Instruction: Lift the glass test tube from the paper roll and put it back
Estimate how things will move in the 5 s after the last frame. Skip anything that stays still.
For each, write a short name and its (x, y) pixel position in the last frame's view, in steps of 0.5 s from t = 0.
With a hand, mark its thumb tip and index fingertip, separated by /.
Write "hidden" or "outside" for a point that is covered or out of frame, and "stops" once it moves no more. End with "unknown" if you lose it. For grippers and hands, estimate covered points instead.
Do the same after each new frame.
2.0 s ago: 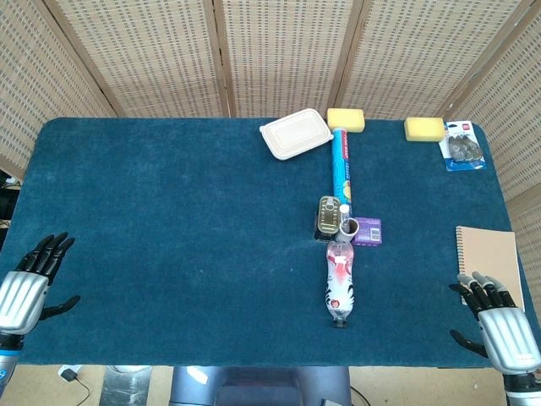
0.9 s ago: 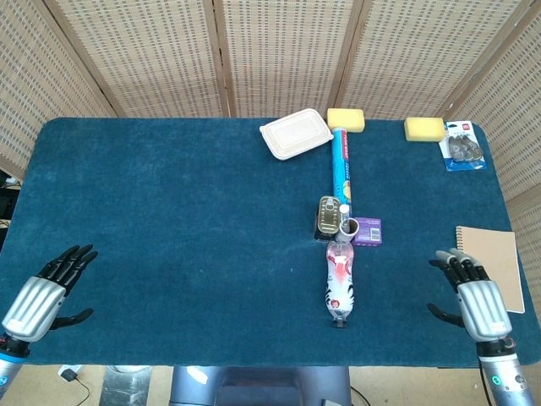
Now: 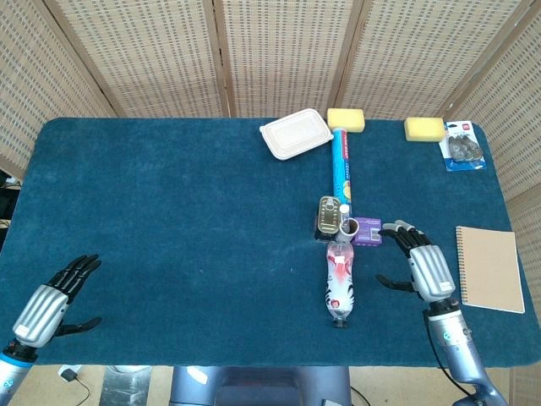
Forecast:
left robot hand: (101, 319)/(101, 261) (103, 325)/(101, 268) (106, 326)/(103, 270) (105, 326)/(101, 269) (105, 328)/(102, 271) (108, 330)/(106, 274) (108, 332)/(107, 275) (107, 332)/(105, 275) (105, 330)/(103, 274) stops
right robot hand: (376, 276)/(379, 232) (366, 261)/(366, 217) (358, 250)/(361, 206) (352, 248)/(357, 205) (340, 249)/(348, 205) (335, 245)/(343, 204) (332, 238)/(336, 205) (335, 232)/(338, 203) (341, 228)/(345, 201) (343, 228)/(347, 205) (340, 231)/(346, 206)

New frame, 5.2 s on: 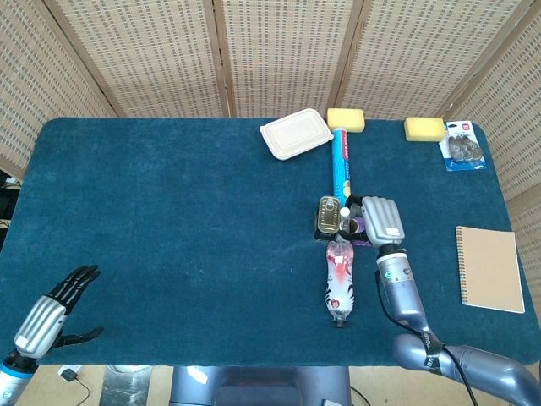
glass test tube with white cap: (345, 222) (345, 224) (347, 229) (345, 229) (347, 230) (346, 229) (343, 228) (340, 227) (339, 225) (336, 223) (333, 221)
right robot hand: (339, 232)/(345, 206) (336, 232)/(341, 209) (337, 230)/(344, 217) (335, 230)/(342, 217) (335, 228)/(344, 218) (333, 227)/(342, 217) (329, 226)/(340, 217) (326, 224)/(336, 216) (323, 221)/(334, 213) (320, 217)/(331, 211) (316, 215)/(328, 208)

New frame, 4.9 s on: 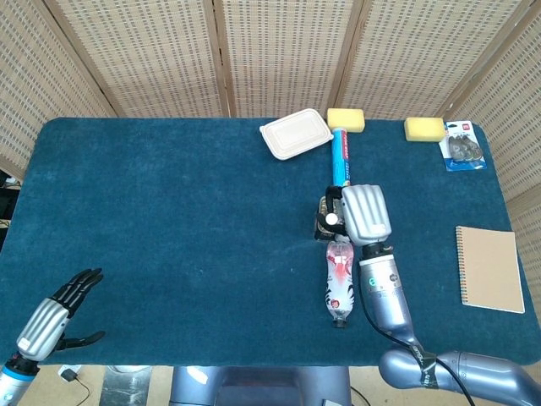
glass test tube with white cap: (334, 222) (330, 217) (344, 207) (362, 205) (374, 206) (375, 216) (386, 213) (394, 209) (405, 209) (414, 210) (400, 212)
right robot hand: (318, 216)/(329, 209) (311, 214)/(323, 206) (327, 200)/(339, 192) (343, 201)/(356, 193) (352, 203)/(367, 194) (356, 214)/(367, 205) (371, 210)/(380, 202) (375, 205)/(387, 197) (385, 202)/(398, 194) (394, 201)/(407, 193) (381, 207)/(394, 199)

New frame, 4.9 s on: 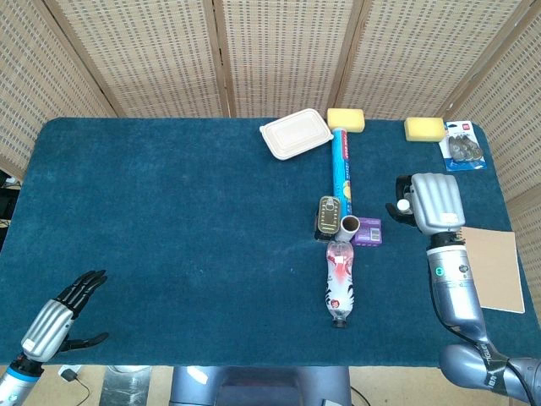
glass test tube with white cap: (405, 210) (381, 219) (361, 223) (338, 218) (327, 211) (324, 204) (331, 199) (339, 199) (341, 201) (337, 205) (334, 208)
right robot hand: (386, 205)/(399, 197) (361, 217)/(374, 209) (342, 222)/(354, 213) (321, 219)/(330, 208) (311, 212)/(319, 200) (310, 205)/(316, 191) (317, 200)/(324, 186) (326, 199)/(334, 185) (327, 201)/(335, 187) (323, 205)/(330, 192) (321, 209)/(327, 196)

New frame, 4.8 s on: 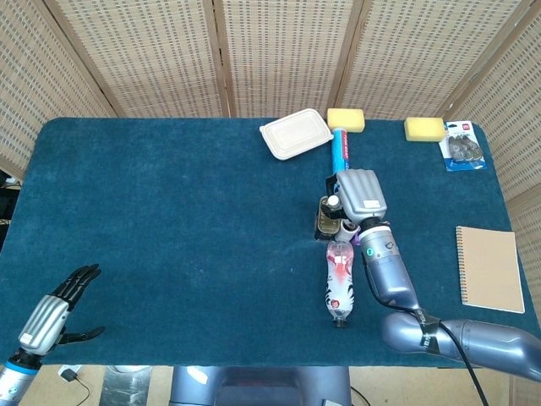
glass test tube with white cap: (336, 206) (331, 211) (326, 214) (325, 212) (330, 211) (336, 212) (339, 214) (343, 212) stops
right robot hand: (322, 206)/(329, 194) (318, 213)/(324, 200) (314, 217)/(319, 202) (312, 216)/(317, 200) (317, 216)/(322, 198) (324, 217)/(327, 198) (326, 215)/(331, 199) (332, 213)/(336, 197) (341, 211)/(343, 194) (348, 211)/(349, 193) (361, 216)/(361, 193)

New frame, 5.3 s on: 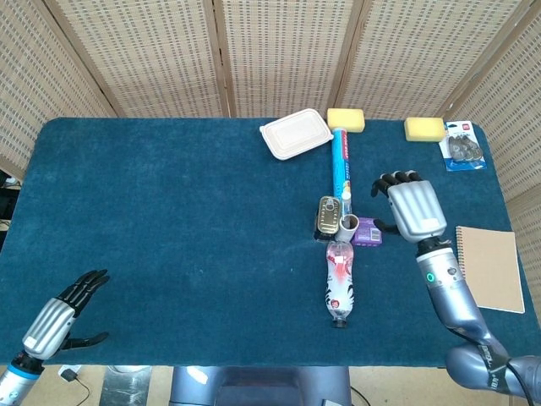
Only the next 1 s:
left robot hand: (108, 333)/(109, 277) (109, 321)/(110, 267) (105, 313)/(104, 259)
right robot hand: (374, 221)/(373, 195) (408, 266)/(402, 237) (458, 312)/(452, 275)

